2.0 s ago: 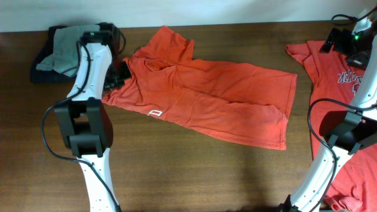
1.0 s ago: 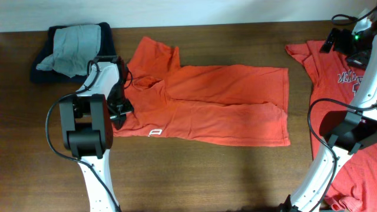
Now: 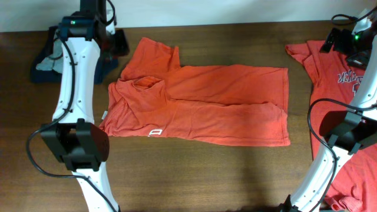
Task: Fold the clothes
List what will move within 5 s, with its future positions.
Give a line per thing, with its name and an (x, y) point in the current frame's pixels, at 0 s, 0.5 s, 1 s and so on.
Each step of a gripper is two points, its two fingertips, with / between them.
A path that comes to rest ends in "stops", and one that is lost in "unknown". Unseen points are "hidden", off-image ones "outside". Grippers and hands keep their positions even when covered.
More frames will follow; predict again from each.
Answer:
robot's left gripper: (117, 53)/(127, 50) (144, 21)/(156, 20) (144, 36)/(154, 36) (139, 48)/(149, 48) (137, 49)/(147, 49) (135, 47)/(146, 48) (135, 48)/(147, 49) (141, 49)/(141, 49) (131, 46)/(131, 46) (127, 55)/(127, 55) (125, 59)/(125, 59)
robot's right gripper: (320, 50)/(347, 63) (320, 49)/(347, 61) (310, 47)/(336, 59) (295, 48)/(322, 57) (288, 66)/(313, 75) (277, 73)/(301, 78) (262, 72)/(285, 73) (275, 74)/(275, 74) (275, 78)/(276, 78) (278, 76)/(279, 76) (278, 79)/(278, 79)

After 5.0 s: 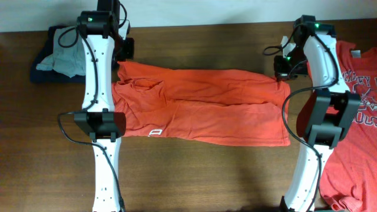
orange-red T-shirt: (198, 105) (199, 108) (198, 114) (197, 117) (194, 119) (193, 120) stops
robot's left gripper: (125, 59)/(125, 59) (120, 60)/(120, 60) (120, 95)/(120, 95) (110, 103)/(110, 103) (112, 121)/(112, 121) (105, 128)/(105, 128) (104, 128)/(105, 128) (90, 111)/(112, 106) (122, 87)/(122, 87) (138, 97)/(138, 97) (138, 99)/(138, 99)
robot's right gripper: (278, 79)/(278, 79) (282, 81)/(282, 81) (282, 92)/(283, 92) (278, 105)/(279, 105) (276, 126)/(277, 126) (283, 130)/(283, 130) (280, 138)/(282, 139) (273, 117)/(298, 122) (240, 106)/(240, 106) (203, 112)/(203, 111) (194, 120)/(194, 120)

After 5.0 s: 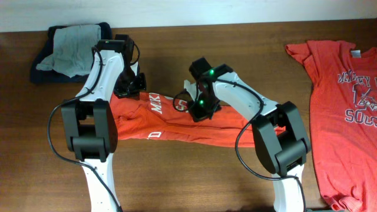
orange-red T-shirt: (192, 121) (192, 121) (192, 121) (192, 121) (192, 121) (193, 121) (194, 121) (200, 121) (207, 122) stops
robot's left gripper: (138, 99)/(138, 99) (139, 98)/(139, 98) (139, 98)/(139, 98) (138, 99)/(138, 99) (138, 98)/(138, 98) (138, 99)/(138, 99) (138, 99)/(138, 99) (138, 99)/(138, 99) (139, 100)/(139, 100) (140, 94)/(140, 94) (102, 75)/(105, 74)
robot's right gripper: (194, 120)/(194, 120) (194, 135)/(195, 135) (202, 138)/(202, 138) (219, 138)/(219, 138) (218, 125)/(218, 125) (222, 135)/(223, 135) (231, 139)/(231, 139) (248, 142)/(249, 142) (254, 140)/(255, 140) (249, 136)/(250, 136) (230, 114)/(232, 113)

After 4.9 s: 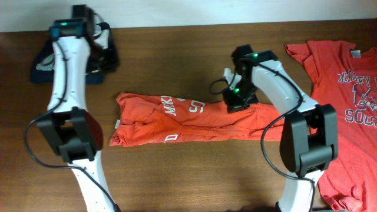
robot's left gripper: (112, 72)/(114, 71) (79, 80)/(84, 78) (77, 78)/(84, 75) (70, 82)/(90, 71) stops
robot's right gripper: (228, 112)/(230, 112) (264, 115)/(266, 115) (280, 132)/(281, 132) (277, 119)/(285, 121) (224, 88)/(230, 87) (168, 105)/(172, 98) (163, 116)/(168, 106) (163, 115)/(167, 108) (165, 116)/(167, 111) (167, 114)/(167, 114) (176, 114)/(176, 114)

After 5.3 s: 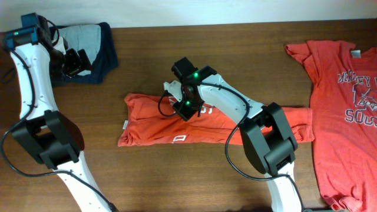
robot's left gripper: (68, 84)/(92, 70) (68, 84)/(92, 70) (68, 84)/(92, 70) (63, 69)/(88, 56) (93, 77)/(107, 68) (143, 98)/(143, 98) (146, 124)/(146, 124) (143, 129)/(143, 129) (134, 75)/(134, 75) (118, 72)/(126, 70) (113, 73)/(130, 69)
robot's right gripper: (182, 115)/(182, 115) (185, 114)/(186, 114) (180, 118)/(193, 109) (224, 81)/(250, 77) (268, 73)/(294, 77) (276, 73)/(302, 78) (276, 73)/(302, 78) (276, 73)/(302, 78) (275, 74)/(301, 79) (302, 95)/(326, 104) (290, 108)/(307, 114)

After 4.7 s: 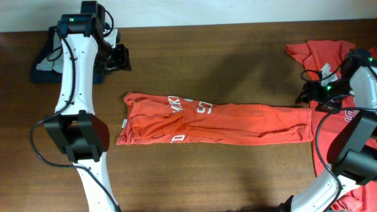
orange-red T-shirt: (212, 122) (212, 122) (212, 122) (212, 122) (214, 121) (219, 118) (224, 116) (214, 116) (198, 117) (190, 118) (186, 119)
robot's left gripper: (113, 73)/(130, 69) (113, 73)/(130, 69) (111, 73)/(129, 69) (110, 75)/(128, 71) (107, 75)/(129, 71) (104, 75)/(132, 70) stops
robot's right gripper: (296, 102)/(314, 109) (288, 110)/(306, 116) (288, 112)/(308, 117) (291, 112)/(307, 117) (287, 113)/(296, 115) (288, 114)/(290, 114) (300, 93)/(302, 94) (277, 87)/(279, 87) (232, 88)/(234, 88) (202, 100)/(204, 100) (185, 99)/(201, 97)

